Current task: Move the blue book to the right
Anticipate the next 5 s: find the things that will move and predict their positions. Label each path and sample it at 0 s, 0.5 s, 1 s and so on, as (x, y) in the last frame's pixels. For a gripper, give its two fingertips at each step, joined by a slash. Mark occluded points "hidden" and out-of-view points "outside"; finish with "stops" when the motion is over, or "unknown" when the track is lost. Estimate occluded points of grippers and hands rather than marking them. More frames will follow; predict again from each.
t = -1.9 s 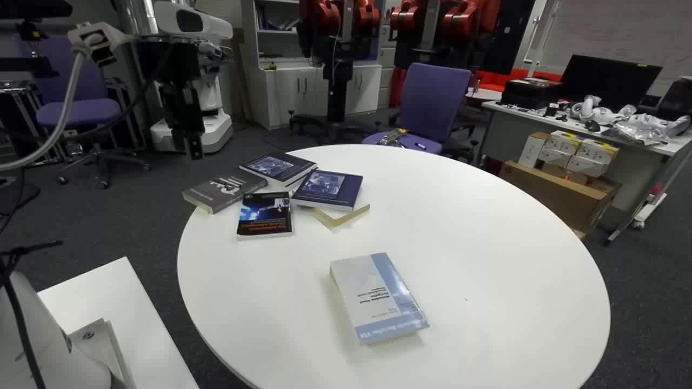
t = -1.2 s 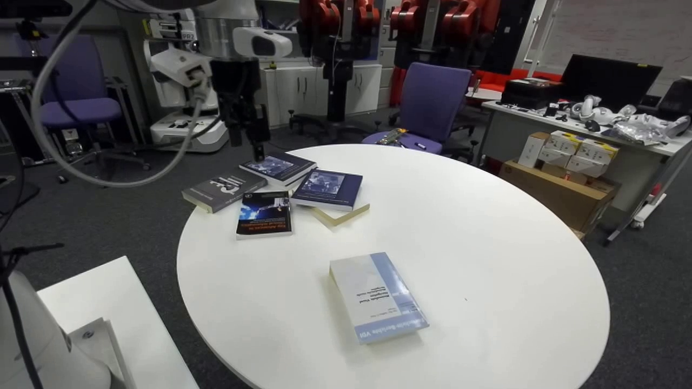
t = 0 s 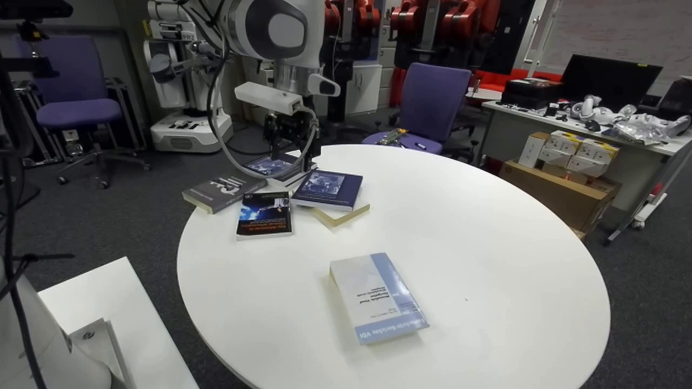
gripper: (306, 173)/(277, 161) (305, 172)/(277, 170) (311, 172)/(287, 181) (308, 176)/(286, 183) (309, 178)/(287, 184) (312, 187)/(290, 194) (312, 188)/(291, 195) (312, 189)/(291, 197) (313, 191)/(293, 199) stops

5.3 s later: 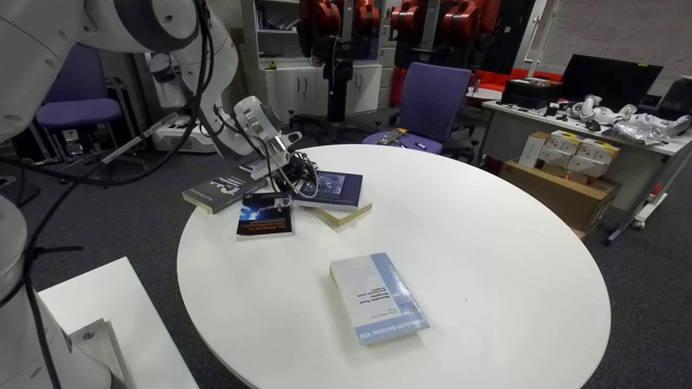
dark blue paperback book: (330, 190) (331, 190) (334, 189) (337, 186) (340, 182) (344, 180) (348, 179) (342, 194) stops
gripper: (318, 190)/(298, 198) (320, 195)/(300, 204) (318, 200)/(305, 206) (318, 196)/(312, 199) (319, 183)/(314, 186) (325, 151)/(320, 153) (340, 131)/(335, 134) (354, 107)/(347, 111) (337, 128)/(318, 135) (320, 169)/(297, 173) (316, 180)/(293, 185)

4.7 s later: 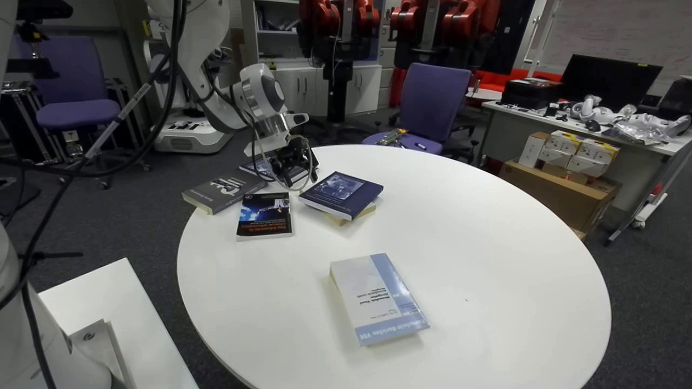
gripper: (315, 180)/(293, 185) (316, 181)/(293, 185) (307, 189)/(285, 192) (313, 192)/(291, 195) (315, 189)/(294, 192) (316, 190)/(295, 195) (323, 190)/(302, 196) (320, 189)/(300, 195) (323, 194)/(303, 200) (329, 194)/(313, 200) (326, 195)/(321, 197)

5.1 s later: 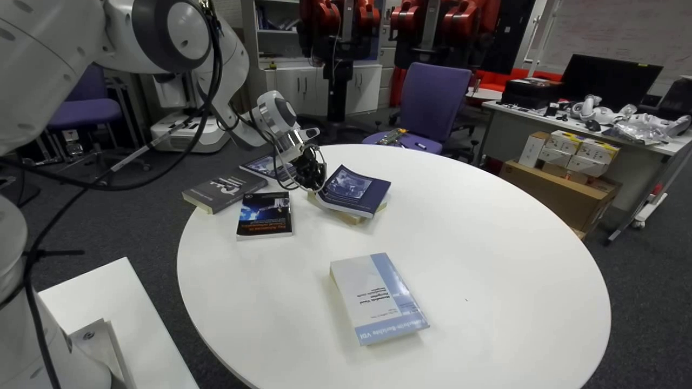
dark blue paperback book: (354, 192) (355, 190) (357, 191) (362, 198) (371, 204) (377, 209) (386, 212) (407, 225) (413, 228) (420, 231) (423, 232)
gripper: (326, 194)/(322, 196) (328, 190)/(323, 192) (333, 183)/(329, 185) (340, 181)/(335, 185) (354, 175)/(349, 181) (362, 180)/(357, 184) (373, 182)/(368, 186) (392, 199)/(387, 203) (409, 225)/(403, 228) (411, 223)/(404, 226) (404, 219)/(398, 222)

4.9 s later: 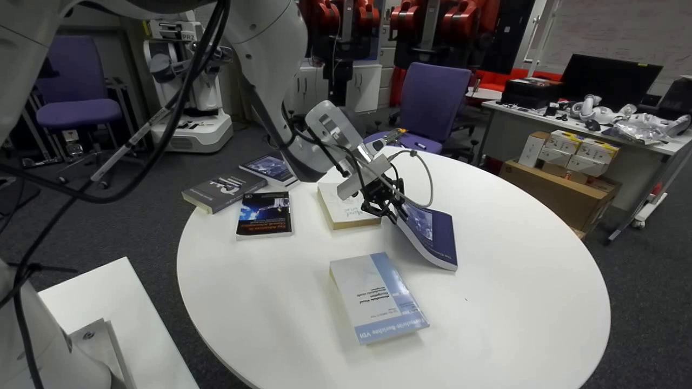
dark blue paperback book: (425, 233) (411, 222) (413, 225) (430, 248) (444, 268) (437, 264) stops
gripper: (406, 219)/(399, 223) (387, 215)/(381, 218) (388, 226)/(382, 229) (418, 258)/(411, 261) (412, 272)/(405, 275) (396, 253)/(380, 257) (344, 207)/(317, 213) (347, 215)/(322, 215) (357, 221)/(333, 216) (363, 216)/(339, 210) (365, 216)/(343, 209)

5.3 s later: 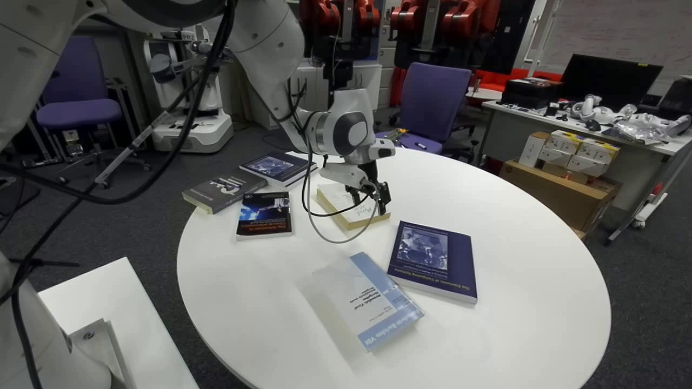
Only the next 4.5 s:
gripper: (382, 214)/(359, 205) (430, 229)/(406, 217) (475, 247)/(452, 231) (500, 268)/(483, 246) (494, 282)/(481, 258) (487, 274)/(475, 250) (490, 263)/(482, 239) (490, 274)/(484, 250) (478, 267)/(473, 245) (473, 262)/(467, 239)

